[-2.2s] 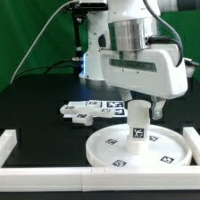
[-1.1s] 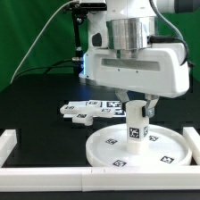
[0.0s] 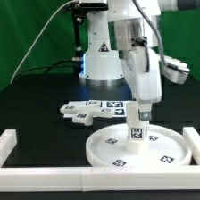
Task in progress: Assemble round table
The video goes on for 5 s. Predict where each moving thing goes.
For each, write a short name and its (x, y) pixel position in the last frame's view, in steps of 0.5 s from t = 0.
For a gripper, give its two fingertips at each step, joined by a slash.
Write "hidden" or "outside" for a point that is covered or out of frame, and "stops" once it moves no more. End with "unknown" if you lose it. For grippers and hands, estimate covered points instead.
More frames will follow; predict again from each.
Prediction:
gripper: (139, 108)/(145, 118) (131, 109)/(153, 116) (118, 114)/(153, 115) (125, 114)/(145, 116) (129, 113)/(141, 118) (136, 112)/(136, 119) (132, 111)/(140, 120) (124, 112)/(150, 118) (124, 114)/(160, 115) (131, 115)/(157, 116) (130, 113)/(149, 117)

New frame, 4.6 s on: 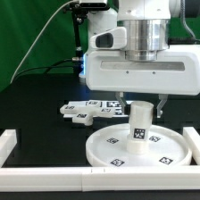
white cylindrical table leg: (140, 122) (139, 123) (139, 123) (137, 123) (138, 123) (139, 123) (138, 123) (138, 123) (138, 123) (138, 123) (136, 123)
gripper: (129, 114)/(154, 116) (131, 113)/(147, 118) (135, 112)/(139, 119) (138, 112)/(135, 119) (145, 113)/(131, 119) (146, 114)/(132, 119) (147, 108)/(136, 117) (135, 109)/(146, 116) (120, 113)/(148, 116) (123, 116)/(156, 119) (127, 117)/(148, 119)

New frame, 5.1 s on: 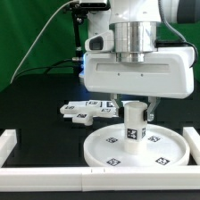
gripper: (125, 117)/(145, 119) (129, 116)/(142, 120) (130, 115)/(141, 120) (125, 100)/(142, 105) (123, 101)/(141, 107) (115, 88)/(142, 89) (111, 89)/(140, 89) (104, 87)/(135, 85) (91, 89)/(125, 85) (89, 90)/(124, 87) (88, 96)/(120, 91)

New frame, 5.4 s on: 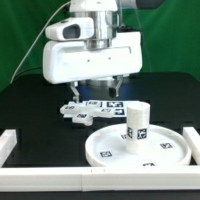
white cross-shaped table base: (87, 112) (87, 112) (87, 112) (87, 112) (87, 112) (87, 112) (87, 112) (87, 112) (87, 112) (87, 112) (83, 113)
gripper: (81, 102)/(110, 97) (79, 102)/(108, 98) (76, 103)/(104, 99) (70, 104)/(97, 100) (71, 105)/(97, 100) (68, 104)/(94, 102) (75, 105)/(101, 102) (70, 106)/(96, 103) (72, 108)/(98, 105) (73, 110)/(98, 107) (73, 111)/(95, 109)

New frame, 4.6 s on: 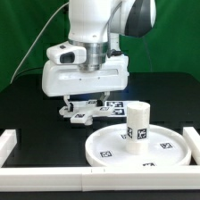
white cross-shaped table base: (87, 112) (82, 113) (79, 114) (77, 115) stops
gripper: (72, 111)/(97, 108) (76, 111)/(92, 109) (82, 107)/(84, 107) (88, 103)/(88, 103) (77, 101)/(92, 98) (56, 102)/(81, 88) (53, 104)/(76, 87) (56, 106)/(80, 90) (54, 111)/(78, 95) (54, 118)/(79, 103) (59, 115)/(83, 99)

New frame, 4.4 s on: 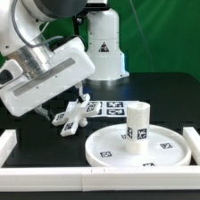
white cross-shaped table base: (77, 115) (77, 115) (77, 115) (77, 115) (77, 115) (77, 115) (77, 115) (79, 114) (81, 113) (77, 114) (83, 101)
gripper: (54, 118)/(79, 103) (56, 118)/(81, 102) (60, 113)/(83, 97) (62, 117)/(86, 102) (63, 118)/(87, 103) (63, 119)/(86, 104) (61, 121)/(86, 108) (63, 121)/(87, 108) (67, 122)/(91, 108) (70, 120)/(86, 110) (69, 114)/(86, 106)

